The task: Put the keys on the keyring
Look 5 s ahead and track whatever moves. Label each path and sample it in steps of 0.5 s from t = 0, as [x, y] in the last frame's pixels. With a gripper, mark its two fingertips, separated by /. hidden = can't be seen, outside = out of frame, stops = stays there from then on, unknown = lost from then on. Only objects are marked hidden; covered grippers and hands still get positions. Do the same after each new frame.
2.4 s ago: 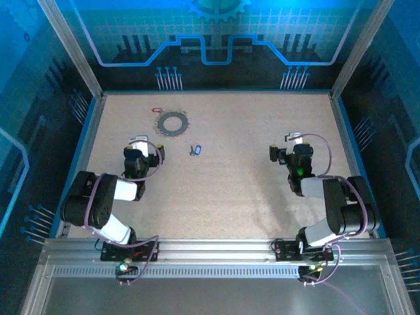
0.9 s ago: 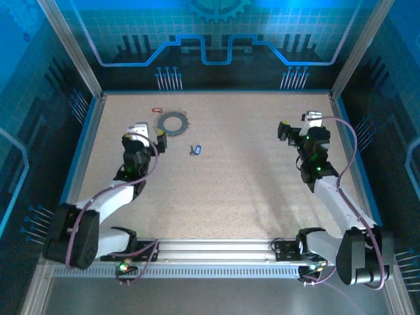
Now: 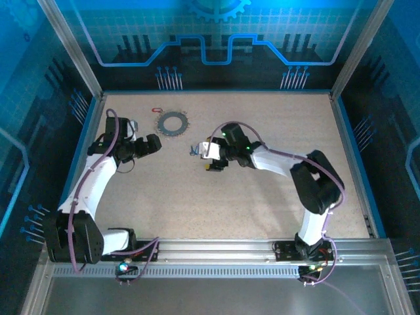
key with blue tag: [196, 150] hidden hidden hidden hidden hidden hidden hidden hidden [267, 192] [267, 189]
robot's left gripper: [136, 153]/[157, 145] [146, 158]/[164, 149] [149, 159]/[166, 149] [149, 159]/[167, 149] stops
robot's right gripper: [206, 165]/[207, 147] [196, 162]/[194, 151] [196, 155]/[195, 152] [197, 157]/[197, 153] [197, 156]/[197, 154] [205, 160]/[205, 160] [229, 167]/[229, 167] [256, 174]/[256, 174] [265, 196]/[265, 196] [267, 190]/[267, 190] [269, 185]/[269, 185]

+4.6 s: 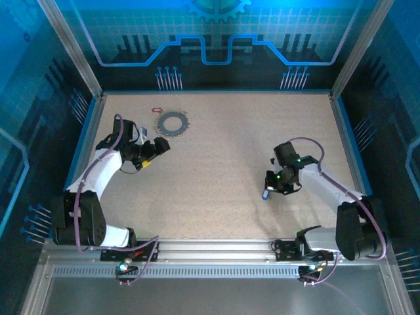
metal disc with keyrings and red-tagged key: [172, 123] [172, 123] [172, 123] [172, 123] [172, 123] [172, 124] [178, 133] [193, 154] [208, 175] stops
robot's left gripper: [151, 161]/[168, 150] [152, 161]/[168, 150] [152, 161]/[168, 150] [151, 147]/[167, 134] [168, 114]/[185, 105] [175, 123]/[192, 117] [180, 135]/[197, 129] [203, 168]/[221, 167] [208, 152]/[226, 153] [159, 146]/[176, 140] [156, 149]/[173, 143]
robot's right gripper: [268, 189]/[268, 189] [268, 184]/[268, 184] [266, 180]/[270, 180] [266, 160]/[273, 161] [263, 159]/[272, 159] [269, 163]/[281, 162] [262, 156]/[276, 157] [262, 146]/[275, 152] [250, 158]/[261, 160] [218, 205]/[219, 188] [207, 190]/[205, 184]

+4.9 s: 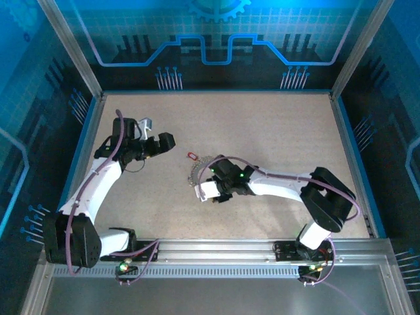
metal disc with keyrings and red-tagged key: [207, 173] [207, 173] [207, 173] [206, 172] [206, 172] [205, 174] [202, 184] [202, 180] [202, 183] [198, 188] [193, 188]
robot's left gripper: [156, 149]/[174, 142] [151, 148]/[170, 144] [148, 153]/[168, 149] [147, 154]/[167, 150] [147, 153]/[167, 150] [156, 154]/[173, 156] [173, 153]/[182, 162] [189, 171]/[191, 183] [190, 169]/[192, 179] [191, 170]/[193, 177] [193, 174]/[194, 181]
robot's right gripper: [212, 196]/[209, 187] [211, 197]/[208, 190] [209, 193]/[207, 189] [211, 195]/[208, 189] [210, 191]/[209, 189] [207, 189]/[207, 189] [206, 175]/[206, 175] [201, 166]/[201, 166] [200, 171]/[200, 171] [198, 176]/[198, 176] [196, 178]/[196, 178]

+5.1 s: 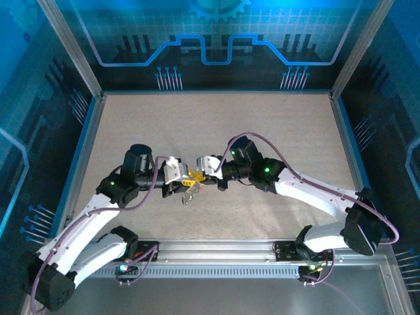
metal disc with keyrings and red-tagged key: [192, 188] [189, 190] [196, 190] [201, 188] [202, 189] [204, 189] [200, 185] [206, 186] [215, 190] [222, 194] [220, 194]
robot's left gripper: [193, 175]/[194, 182] [193, 179]/[193, 179] [196, 178]/[196, 178] [198, 177]/[198, 177] [199, 176]/[199, 176] [199, 175]/[199, 175] [200, 172]/[200, 172] [201, 172]/[201, 172] [193, 159]/[197, 191] [191, 167]/[193, 197] [201, 175]/[201, 185]
robot's right gripper: [196, 178]/[196, 178] [196, 180]/[196, 175] [203, 187]/[203, 177] [201, 182]/[202, 175] [201, 180]/[201, 173] [203, 178]/[203, 173] [204, 177]/[204, 171] [203, 173]/[203, 172] [209, 177]/[209, 177] [221, 183]/[221, 183] [221, 181]/[221, 181]

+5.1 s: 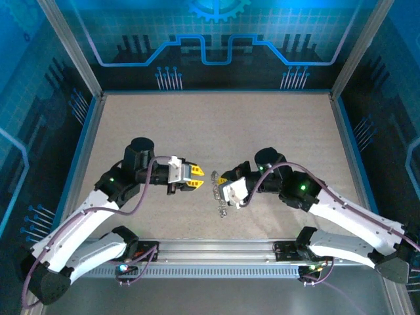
metal disc with keyrings and red-tagged key: [219, 194] [215, 189] [206, 188] [211, 190] [211, 185] [213, 179] [223, 173] [233, 167] [260, 154] [291, 141] [305, 135]
robot's left gripper: [204, 175]/[203, 182] [209, 177]/[209, 183] [207, 176]/[207, 177] [209, 174]/[209, 175] [211, 170]/[211, 170] [213, 164]/[214, 165] [210, 163]/[211, 186] [205, 154]/[211, 182] [198, 144]/[218, 154] [242, 163]/[254, 172] [263, 169]/[275, 173]
robot's right gripper: [219, 181]/[219, 181] [214, 177]/[214, 177] [210, 175]/[210, 175] [211, 175]/[212, 170] [214, 171]/[214, 167] [216, 165]/[216, 165] [221, 172]/[221, 172] [233, 164]/[233, 164] [267, 140]/[267, 140] [301, 131]/[301, 130] [314, 124]/[314, 124]

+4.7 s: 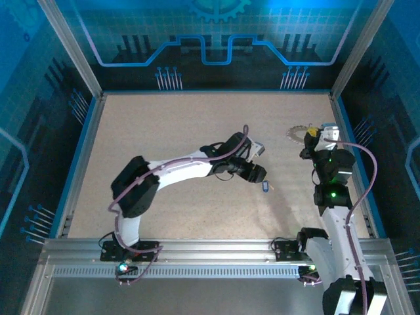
metal disc with keyrings and red-tagged key: [303, 135] [307, 136] [310, 135] [304, 131] [302, 131] [301, 132] [302, 136] [294, 144] [253, 162] [238, 187] [224, 197]
key with blue tag: [267, 186] [267, 186] [267, 186] [267, 186] [268, 185] [269, 184] [267, 184] [254, 175] [227, 163] [217, 168] [214, 178]
robot's left gripper: [252, 170]/[263, 176] [262, 173]/[274, 175] [258, 177]/[265, 178] [260, 178]/[266, 178] [261, 179]/[266, 180] [265, 180]/[266, 180] [265, 180]/[266, 180] [253, 174]/[254, 174] [226, 162]/[226, 162] [216, 164]/[216, 165] [214, 172]/[214, 172]
robot's right gripper: [311, 129]/[311, 129] [316, 120]/[316, 120] [319, 121]/[319, 121] [320, 122]/[320, 122] [320, 123]/[320, 123] [320, 123]/[320, 123] [320, 124]/[320, 124] [306, 128]/[306, 128] [261, 149]/[261, 149] [234, 181]/[234, 180] [223, 183]/[223, 182]

